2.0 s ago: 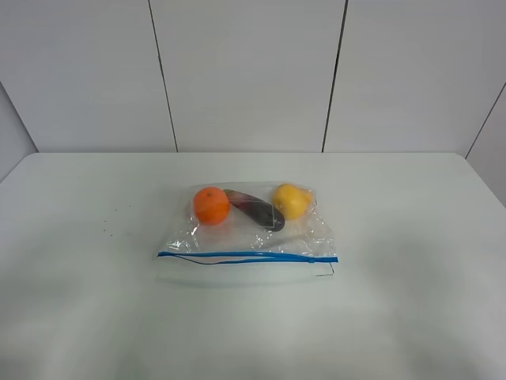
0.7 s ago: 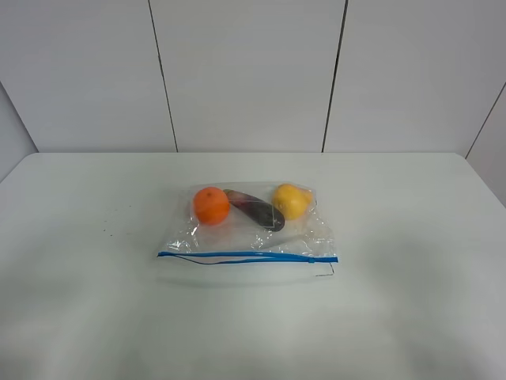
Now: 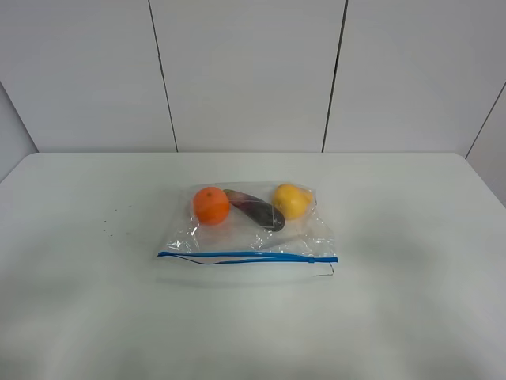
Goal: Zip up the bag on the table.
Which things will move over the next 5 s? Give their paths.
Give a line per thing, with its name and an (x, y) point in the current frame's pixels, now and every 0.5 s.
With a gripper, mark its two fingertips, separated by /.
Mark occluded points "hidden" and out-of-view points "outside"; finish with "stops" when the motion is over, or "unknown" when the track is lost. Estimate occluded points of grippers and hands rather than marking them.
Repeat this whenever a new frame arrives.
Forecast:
clear zip bag with blue seal: (249, 224) (249, 224) (249, 224) (249, 224) (249, 224) (249, 223) (247, 219) (246, 218) (247, 211) (250, 202) (250, 202)
orange: (211, 205) (211, 205) (211, 205) (211, 205) (211, 205) (211, 205) (211, 202) (211, 202) (216, 199) (222, 196) (222, 196)
yellow pear: (292, 201) (292, 201) (292, 201) (292, 201) (292, 201) (292, 201) (292, 201) (292, 201) (295, 202) (301, 204) (301, 204)
right gripper: outside (386, 220)/(422, 230) (327, 218)/(351, 239) (324, 225)/(339, 249) (308, 226)/(323, 249) (303, 231)/(315, 248) (307, 237)/(312, 245) (307, 238)/(310, 243) (309, 226)/(312, 231) (312, 209)/(314, 214) (313, 210)/(315, 215)

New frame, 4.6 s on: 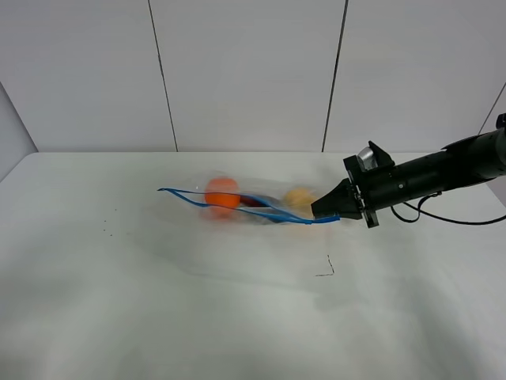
left gripper: outside outside outside outside outside (126, 146)/(149, 197) (236, 178)/(245, 225) (277, 195)/(281, 235) (298, 192)/(300, 228) (308, 199)/(308, 223) (308, 204)/(308, 217)

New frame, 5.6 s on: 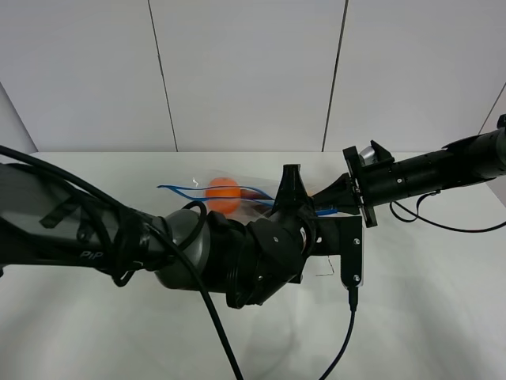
left gripper: (306, 208)/(306, 211) (307, 209)/(307, 211) (307, 209)/(307, 211) (298, 206)/(298, 208) (287, 202)/(287, 204) (273, 196)/(273, 198) (258, 190)/(258, 193) (229, 190)/(229, 193) (200, 192)/(200, 194) (190, 193)/(190, 196) (181, 193)/(181, 196)

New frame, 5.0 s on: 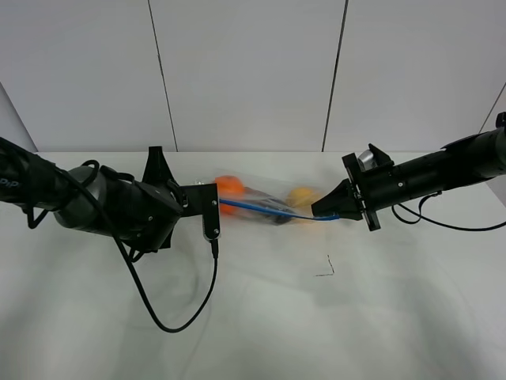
left gripper: (181, 193)/(181, 196) (179, 192)/(180, 198) (177, 189)/(180, 203) (172, 183)/(180, 208) (169, 183)/(180, 209) (162, 180)/(176, 206) (145, 155)/(161, 188) (80, 136)/(95, 169) (16, 133)/(28, 163) outside outside

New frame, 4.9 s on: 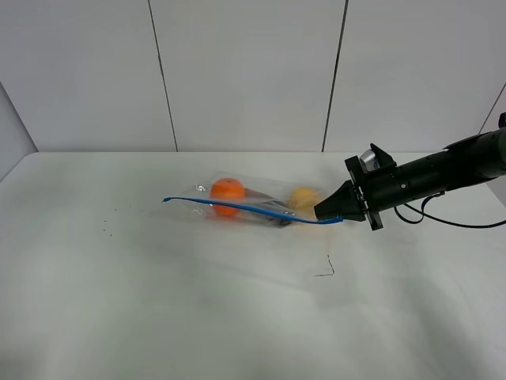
clear zip bag with blue seal: (253, 200) (253, 200) (253, 200) (253, 200) (253, 200) (253, 200) (253, 200) (253, 201) (253, 202) (253, 209) (254, 219)
right gripper: (315, 211)/(317, 216) (315, 211)/(317, 216) (315, 211)/(317, 216) (315, 211)/(317, 216) (315, 211)/(317, 216) (315, 211)/(317, 216) (315, 211)/(317, 216) (314, 210)/(318, 217) (313, 209)/(318, 219) (297, 203)/(315, 229) (299, 214)/(322, 241)

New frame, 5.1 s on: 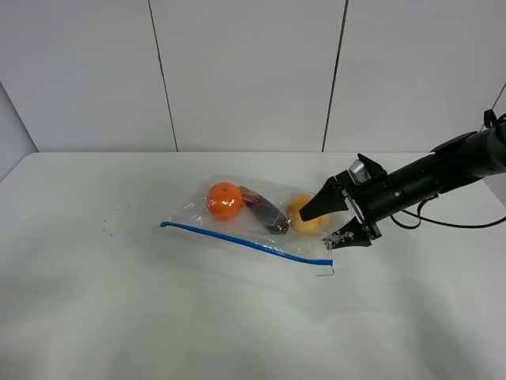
right gripper: (300, 216)/(324, 243) (368, 220)/(411, 229) (436, 224)/(498, 215) (428, 205)/(483, 207) (430, 194)/(475, 211) outside outside outside outside outside outside

